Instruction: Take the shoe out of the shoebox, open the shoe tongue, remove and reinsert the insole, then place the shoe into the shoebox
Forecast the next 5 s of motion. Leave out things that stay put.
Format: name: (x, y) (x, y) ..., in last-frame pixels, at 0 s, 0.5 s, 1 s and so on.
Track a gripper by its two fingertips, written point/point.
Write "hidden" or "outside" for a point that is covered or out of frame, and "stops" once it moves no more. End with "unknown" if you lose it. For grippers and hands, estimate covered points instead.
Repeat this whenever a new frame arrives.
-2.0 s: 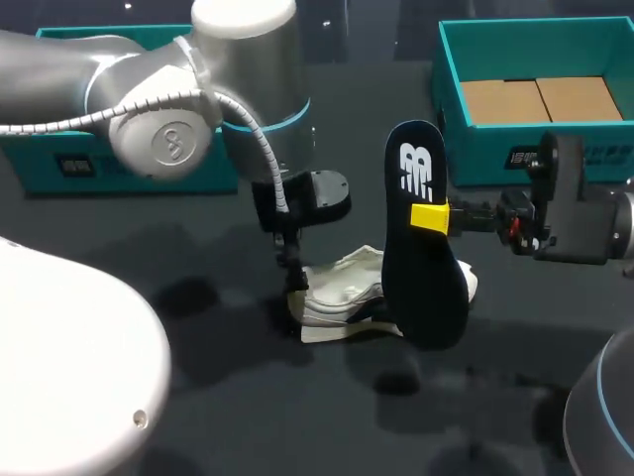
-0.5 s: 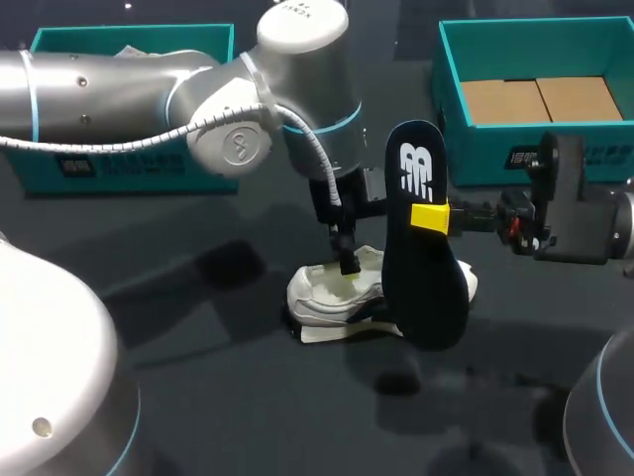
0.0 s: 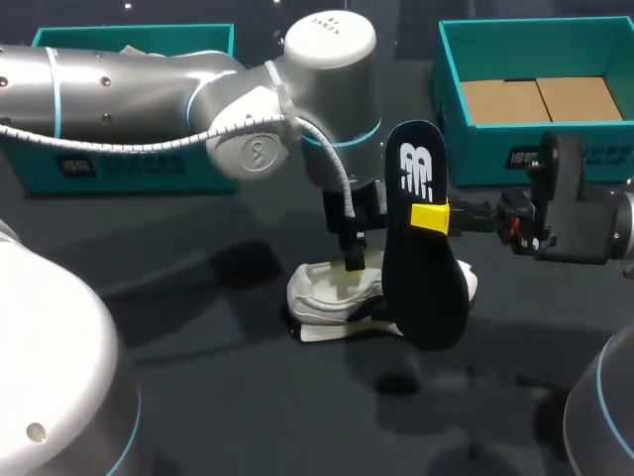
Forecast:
white sneaker: (378, 296) (375, 293) (358, 288) (350, 280) (346, 282) (347, 287) (348, 291) (350, 296) stops
robot's left gripper: (355, 265)/(356, 276) (355, 272)/(354, 273) (351, 254)/(349, 255) (347, 236)/(346, 237) (349, 243)/(347, 243) (355, 255)/(353, 254) (355, 262)/(353, 261) (363, 267)/(360, 266) (396, 236)/(359, 232) (393, 200)/(338, 203) (404, 157)/(355, 170)

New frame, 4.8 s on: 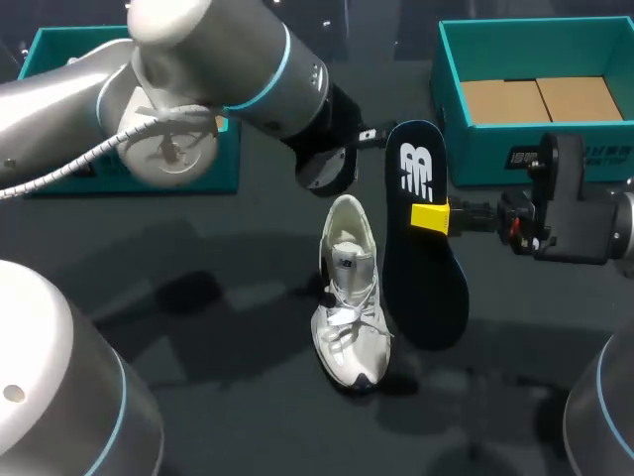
black and blue insole: (422, 240) (429, 227) (437, 213) (440, 196) (434, 178) (428, 159) (420, 144) (406, 140) (397, 140) (393, 140) (381, 137)
robot's left gripper: (409, 167)/(357, 177) (397, 153)/(355, 175) (390, 122)/(366, 161) (375, 104)/(368, 152) (374, 105)/(368, 152) (373, 103)/(368, 150) (373, 101)/(368, 148) (377, 100)/(374, 146) (383, 111)/(382, 136) (394, 122)/(393, 136) (393, 128)/(392, 130)
robot's right gripper: (410, 216)/(410, 215) (410, 216)/(410, 215) (415, 211)/(415, 210) (430, 161)/(430, 161) (431, 126)/(431, 127) (418, 104)/(418, 105) (407, 100)/(408, 102) (390, 99)/(390, 102) (384, 102)/(385, 105) (384, 104)/(384, 106) (385, 98)/(386, 111)

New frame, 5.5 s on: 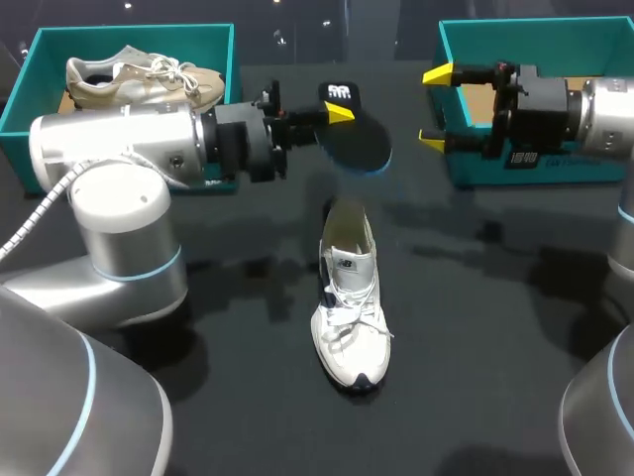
black and blue insole: (352, 131) (334, 122) (335, 103) (334, 101) (333, 104) (332, 109) (335, 116) (345, 135) (350, 149) stops
robot's left gripper: (352, 120)/(352, 124) (336, 122)/(336, 125) (337, 112)/(338, 116) (342, 112)/(343, 115) (338, 119)/(339, 121) (338, 118)/(339, 119) (341, 117)/(342, 116) (350, 127)/(351, 125) (354, 139)/(354, 136) stops
robot's right gripper: (422, 83)/(419, 132) (430, 87)/(426, 138) (430, 87)/(426, 138) (430, 87)/(426, 138) (430, 87)/(426, 138) (430, 87)/(426, 138) (430, 87)/(426, 138) (430, 87)/(426, 138) (430, 87)/(426, 138) (427, 75)/(436, 119) (396, 53)/(427, 94)

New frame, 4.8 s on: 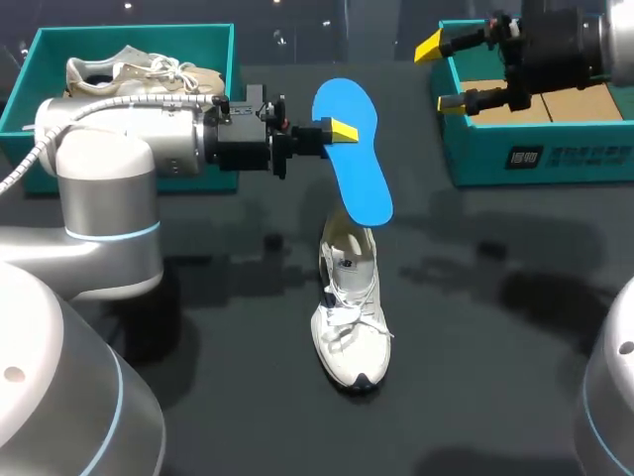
black and blue insole: (352, 151) (352, 151) (352, 151) (352, 151) (352, 151) (352, 151) (352, 151) (351, 151) (347, 145) (327, 117) (307, 89)
robot's left gripper: (356, 140)/(357, 137) (356, 140)/(357, 137) (356, 140)/(357, 137) (356, 140)/(357, 137) (356, 140)/(357, 137) (356, 140)/(357, 137) (356, 140)/(357, 137) (356, 140)/(357, 137) (352, 142)/(353, 140) (322, 120)/(323, 119) (313, 96)/(314, 96)
robot's right gripper: (414, 60)/(435, 102) (361, 49)/(407, 83) (313, 60)/(376, 77) (283, 87)/(357, 88) (271, 80)/(344, 86) (325, 79)/(392, 99) (349, 86)/(404, 122) (347, 93)/(385, 140) (362, 99)/(383, 151) (375, 101)/(381, 154) (382, 105)/(383, 158)

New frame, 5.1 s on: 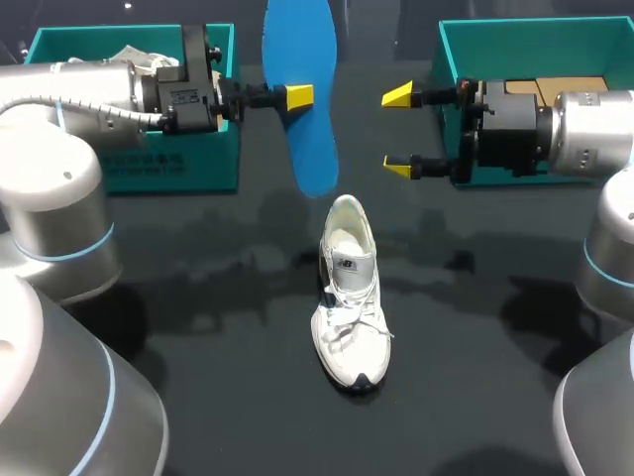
black and blue insole: (303, 83) (290, 75) (297, 89) (302, 110) (307, 130) (319, 133) (331, 137) (341, 138) (347, 136) (356, 133) (365, 130)
robot's left gripper: (311, 93)/(312, 94) (300, 92)/(301, 94) (306, 108)/(306, 112) (303, 127)/(303, 131) (307, 125)/(306, 129) (323, 128)/(323, 131) (333, 129)/(332, 132) (346, 127)/(346, 130) (349, 128)/(349, 130) (345, 123)/(344, 136) (313, 122)/(302, 171)
robot's right gripper: (382, 105)/(384, 158) (382, 105)/(383, 158) (382, 104)/(384, 158) (381, 104)/(383, 158) (380, 101)/(382, 155) (370, 109)/(369, 163) (355, 131)/(355, 157) (342, 136)/(343, 158) (341, 140)/(341, 153) (344, 142)/(344, 145) (362, 138)/(362, 140)

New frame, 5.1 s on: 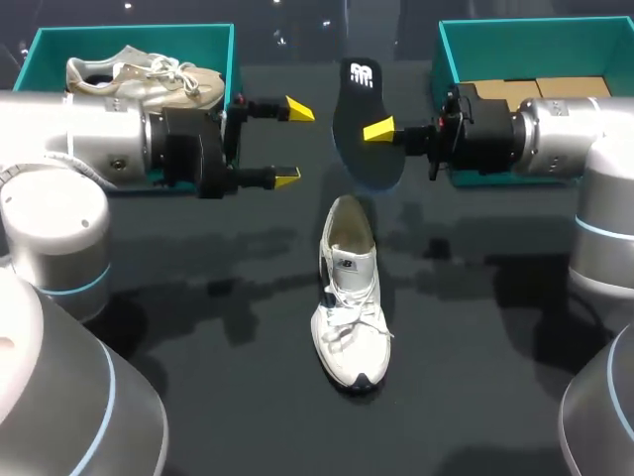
black and blue insole: (367, 129) (369, 117) (371, 107) (376, 109) (377, 116) (371, 123) (368, 129) (369, 132) (368, 134) (361, 139) (353, 144)
robot's left gripper: (311, 121)/(299, 172) (299, 135)/(285, 191) (285, 135)/(271, 193) (285, 163)/(278, 213) (289, 183)/(284, 229) (292, 200)/(286, 243) (301, 212)/(294, 254) (306, 219)/(300, 261) (310, 221)/(304, 263) stops
robot's right gripper: (363, 137)/(362, 140) (366, 124)/(366, 126) (362, 120)/(362, 122) (372, 133)/(372, 134) (373, 133)/(373, 134) (364, 148)/(364, 149) (362, 156)/(362, 156) (364, 158)/(363, 158) (363, 159)/(363, 159) (350, 171)/(350, 171) (347, 173)/(347, 173)

